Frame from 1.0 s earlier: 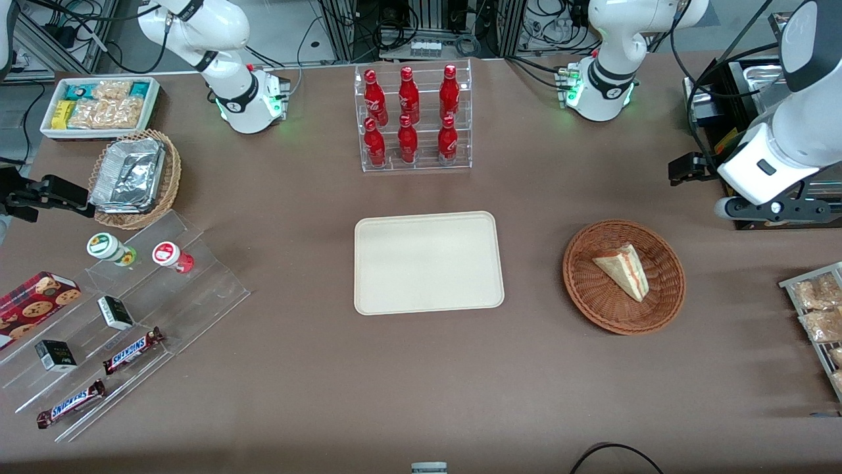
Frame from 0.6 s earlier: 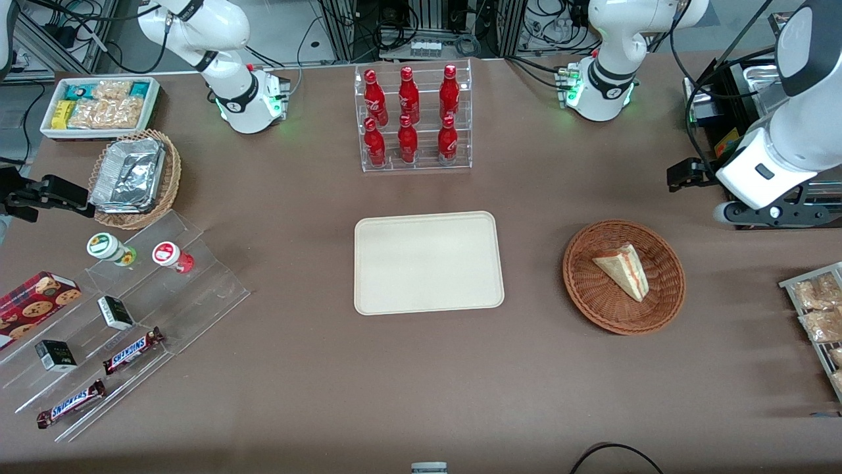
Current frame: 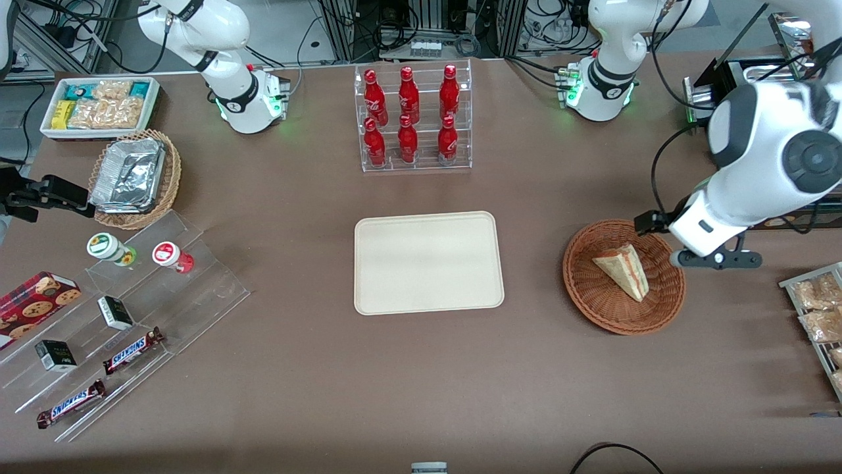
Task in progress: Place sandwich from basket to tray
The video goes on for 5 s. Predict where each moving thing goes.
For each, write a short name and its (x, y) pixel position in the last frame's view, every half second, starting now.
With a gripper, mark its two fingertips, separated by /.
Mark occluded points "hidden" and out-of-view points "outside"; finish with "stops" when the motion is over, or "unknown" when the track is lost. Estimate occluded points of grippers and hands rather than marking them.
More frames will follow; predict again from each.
triangular sandwich: (624, 270) (624, 270) (624, 270) (624, 270) (624, 270) (624, 271) (608, 267) (541, 262) (472, 262) (440, 261) (434, 265)
gripper: (642, 231)/(688, 232) (624, 258)/(663, 249) (620, 271)/(651, 250) (612, 267)/(639, 246) (611, 269)/(638, 248) (618, 263)/(627, 255) (611, 254)/(616, 251) (538, 244)/(544, 243) (471, 240)/(477, 239) (435, 243)/(441, 243) (430, 251)/(436, 251)

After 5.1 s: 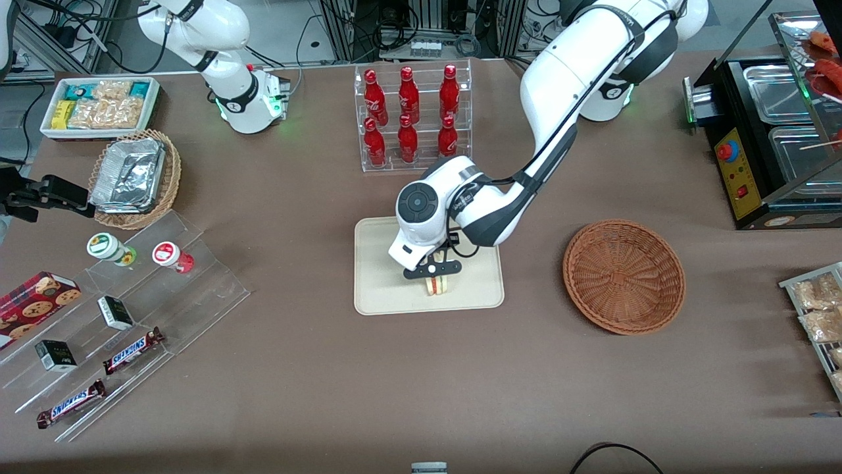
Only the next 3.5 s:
gripper: (430, 252)/(436, 251) (424, 254)/(441, 251) (413, 254)/(449, 247) (426, 252)/(466, 245) (496, 259)/(540, 258) (585, 251)/(632, 254) (622, 230)/(671, 234) (661, 208)/(712, 209)

